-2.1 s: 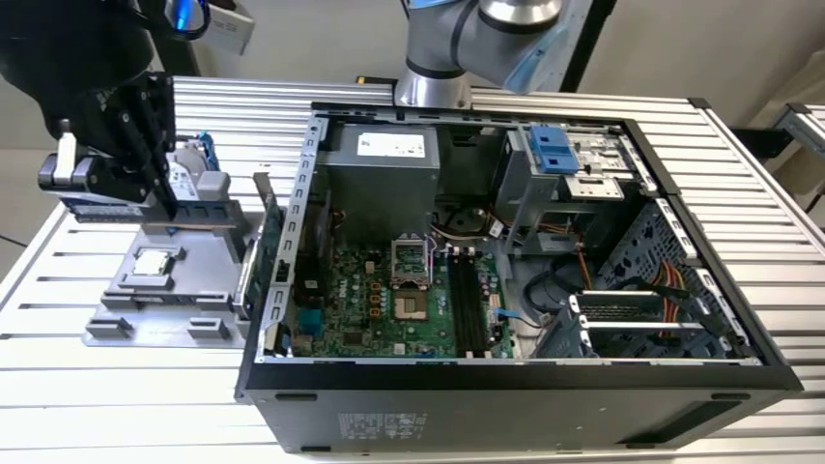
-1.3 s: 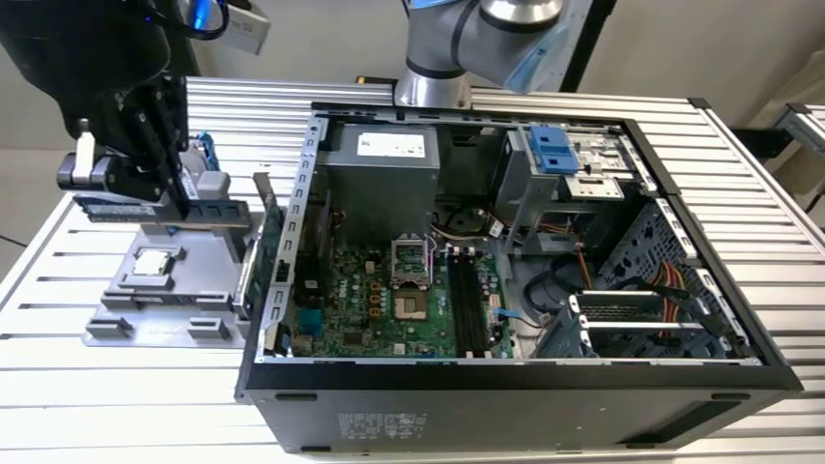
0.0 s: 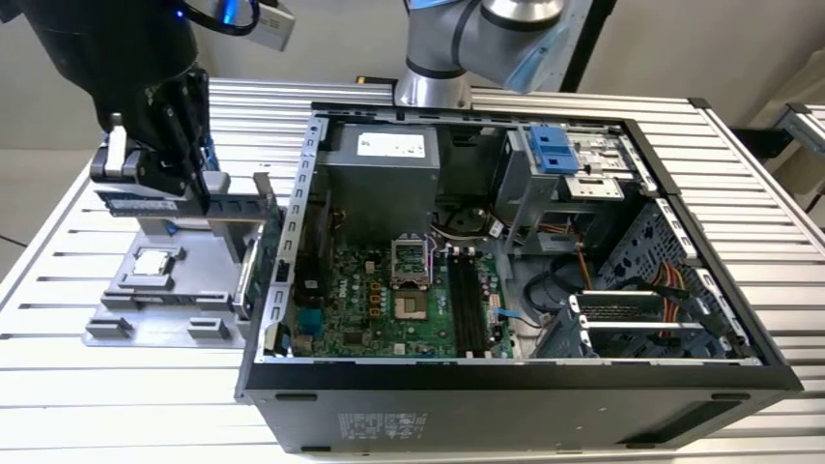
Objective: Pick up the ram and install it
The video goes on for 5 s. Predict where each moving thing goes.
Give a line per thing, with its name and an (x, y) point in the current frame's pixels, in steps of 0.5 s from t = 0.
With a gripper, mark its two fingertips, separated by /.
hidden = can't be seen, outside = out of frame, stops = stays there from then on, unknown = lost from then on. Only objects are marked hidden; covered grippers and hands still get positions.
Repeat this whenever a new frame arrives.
RAM stick: (183, 206) (192, 205) (200, 204) (206, 204) (212, 203) (218, 203) (224, 203) (230, 202) (235, 202) (240, 202) (246, 202)
gripper: (198, 207)/(198, 207) (206, 206)/(206, 206) (212, 206)/(212, 206) (219, 205)/(219, 205) (225, 205)/(225, 205) (232, 204)/(232, 204) (238, 204)/(238, 204) (245, 204)/(245, 204) (251, 203)/(251, 203) (256, 203)/(256, 203) (260, 203)/(260, 203)

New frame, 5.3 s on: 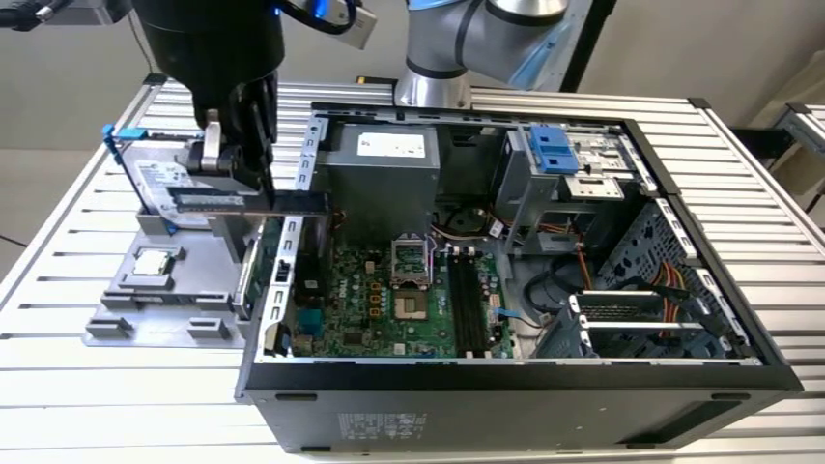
RAM stick: (249, 202) (255, 202) (261, 202) (267, 202) (273, 202) (278, 202) (285, 202) (291, 202) (298, 202) (304, 202) (310, 202)
gripper: (263, 203)/(263, 203) (268, 203)/(268, 203) (275, 203)/(275, 203) (280, 203)/(280, 203) (285, 203)/(285, 203) (290, 203)/(290, 203) (296, 203)/(296, 203) (302, 203)/(302, 203) (309, 204)/(309, 204) (314, 204)/(314, 204) (320, 204)/(320, 204)

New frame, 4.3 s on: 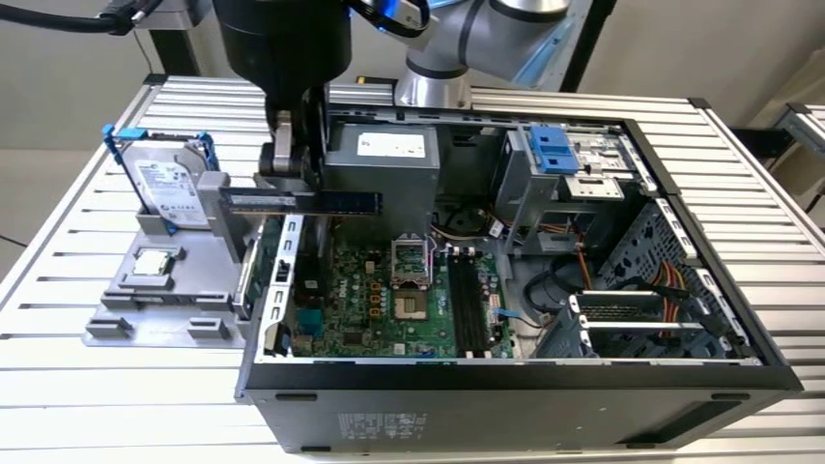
RAM stick: (302, 202) (307, 202) (313, 202) (318, 202) (323, 202) (328, 202) (332, 202) (336, 202) (340, 202) (344, 202) (348, 202)
gripper: (312, 204)/(312, 204) (318, 204)/(318, 204) (324, 204)/(324, 204) (329, 204)/(329, 204) (334, 204)/(334, 204) (338, 204)/(338, 204) (342, 204)/(342, 204) (346, 204)/(346, 204) (350, 204)/(350, 204) (354, 204)/(354, 204) (358, 204)/(358, 204)

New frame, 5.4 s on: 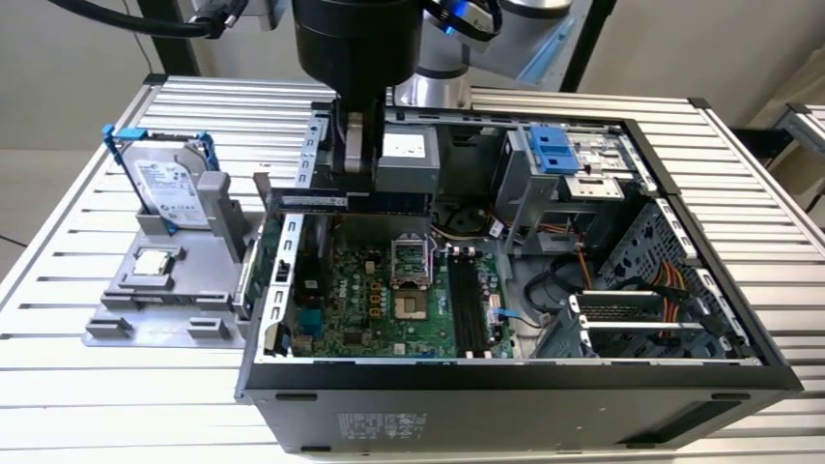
RAM stick: (352, 202) (356, 202) (361, 202) (366, 202) (370, 202) (375, 202) (380, 202) (385, 202) (390, 202) (395, 202) (400, 202)
gripper: (362, 204)/(362, 204) (367, 205)/(367, 205) (372, 205)/(372, 205) (377, 205)/(377, 205) (382, 205)/(382, 205) (386, 205)/(386, 205) (391, 205)/(391, 205) (396, 205)/(396, 205) (401, 205)/(401, 205) (406, 205)/(406, 205) (410, 205)/(410, 205)

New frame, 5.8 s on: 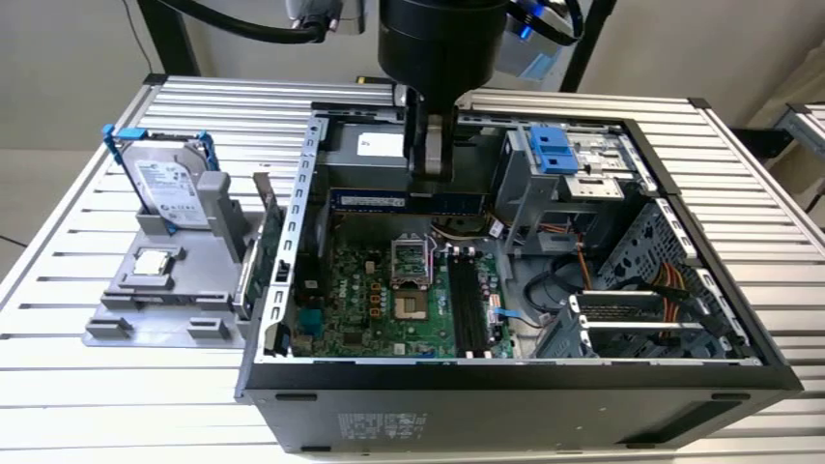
RAM stick: (407, 202) (412, 202) (418, 202) (423, 202) (428, 202) (434, 202) (441, 202) (447, 202) (452, 202) (458, 202) (466, 202)
gripper: (418, 205)/(418, 205) (423, 205)/(423, 205) (427, 205)/(427, 205) (432, 206)/(432, 206) (437, 206)/(437, 206) (444, 206)/(444, 206) (449, 206)/(449, 206) (455, 206)/(455, 206) (460, 206)/(460, 206) (465, 206)/(465, 206) (476, 206)/(476, 206)

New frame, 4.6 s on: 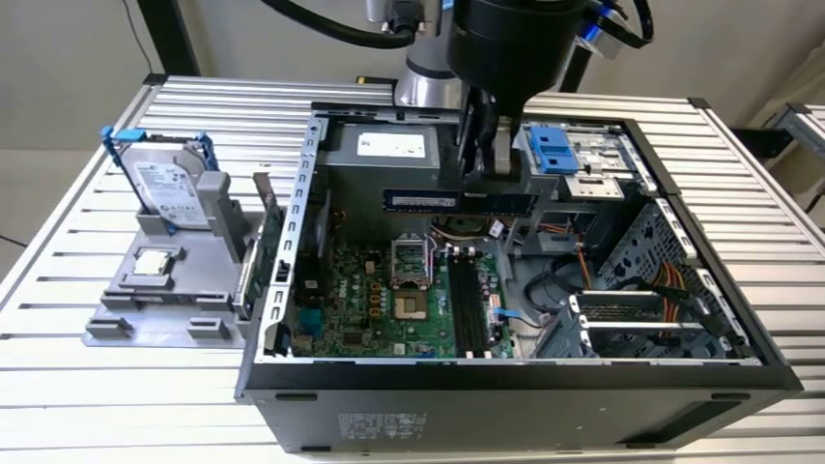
RAM stick: (459, 202) (468, 202) (477, 202) (484, 202) (489, 202) (494, 202) (498, 201) (502, 201) stops
gripper: (467, 206)/(467, 206) (478, 206)/(478, 206) (486, 206)/(486, 206) (493, 206)/(493, 206) (497, 205)/(497, 205) (501, 205)/(501, 205) (505, 204)/(505, 204) (510, 204)/(510, 204) stops

